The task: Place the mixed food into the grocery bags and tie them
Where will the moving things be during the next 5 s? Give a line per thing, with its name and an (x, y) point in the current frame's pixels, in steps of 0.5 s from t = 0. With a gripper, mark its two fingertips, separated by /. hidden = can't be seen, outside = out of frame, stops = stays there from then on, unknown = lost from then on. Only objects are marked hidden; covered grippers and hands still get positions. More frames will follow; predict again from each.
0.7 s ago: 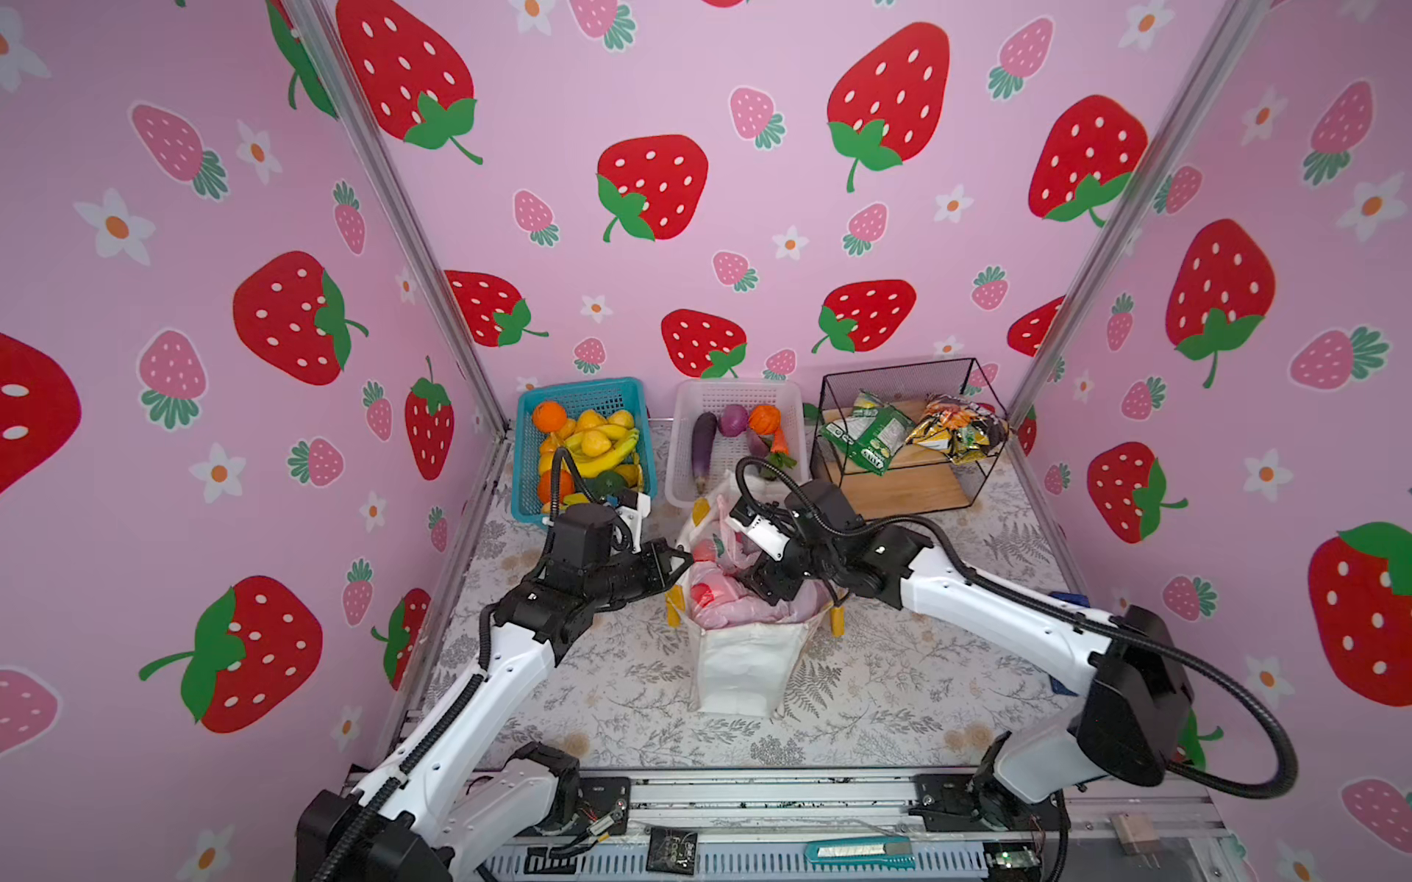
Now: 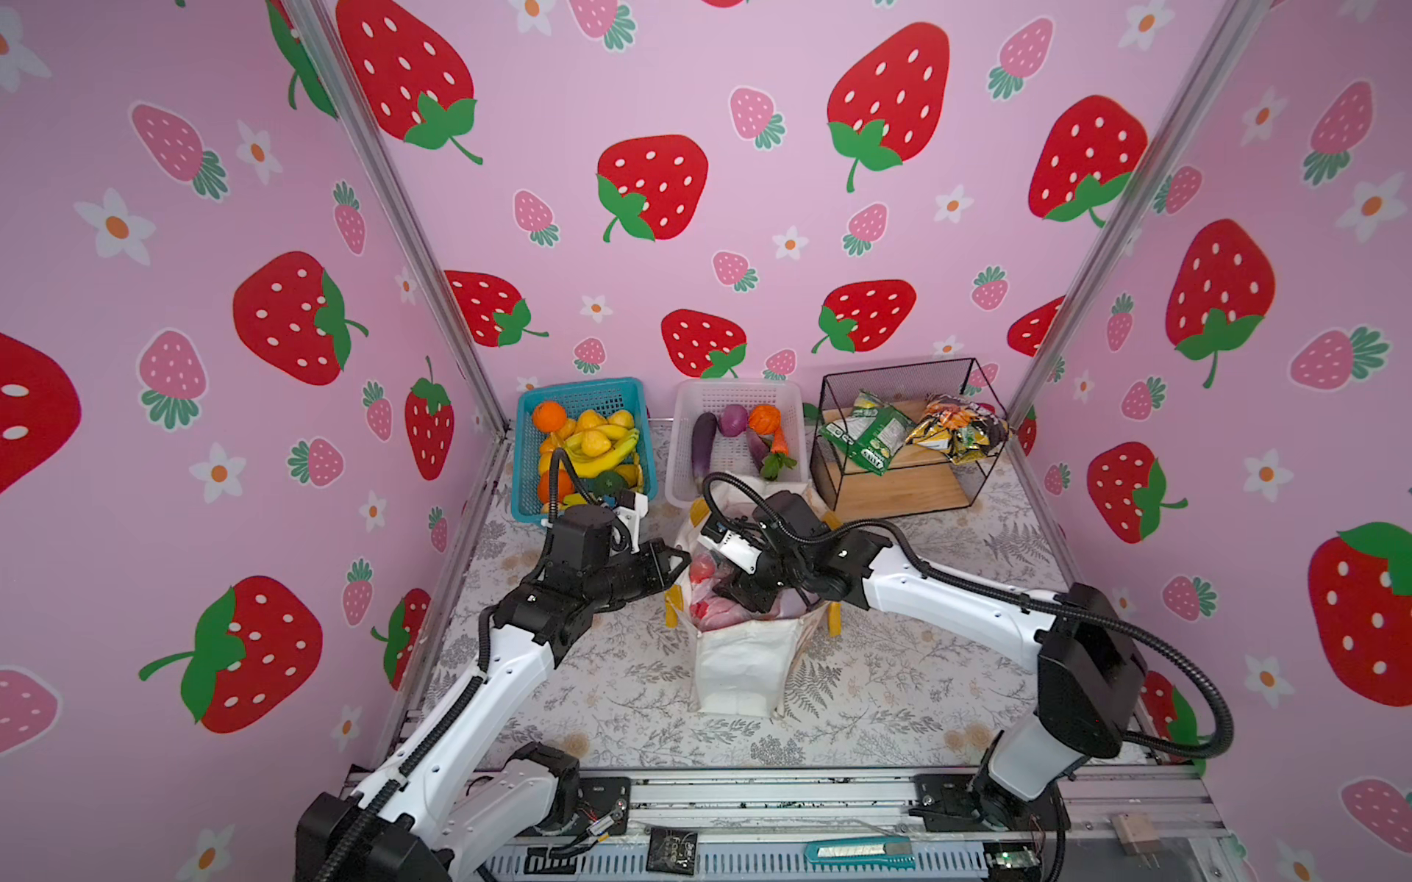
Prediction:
white tote bag with yellow handles: (750, 604) (745, 600) (741, 597) (737, 594) (739, 591) (758, 592) (775, 594) stops
pink plastic grocery bag: (746, 587) (740, 582) (735, 577) (737, 574) (743, 571) (766, 572) (782, 576) stops
robot's left gripper: (687, 559)/(689, 557) (687, 558)/(687, 557) (688, 560)/(689, 559) (689, 559)/(690, 558) (690, 558)/(691, 557) (710, 563)/(711, 562) (717, 563)/(718, 562) (712, 563)/(713, 563) (699, 564)/(718, 557) (598, 527)/(649, 515) (528, 554)/(582, 535)
robot's right gripper: (710, 584)/(724, 561) (784, 551)/(804, 532) (727, 578)/(741, 564) (797, 534)/(830, 511) (798, 555)/(814, 548) (856, 548)/(861, 547) (766, 513)/(789, 493) (752, 551)/(752, 550) (764, 533)/(792, 509) (913, 492)/(971, 494) (934, 534)/(991, 543)

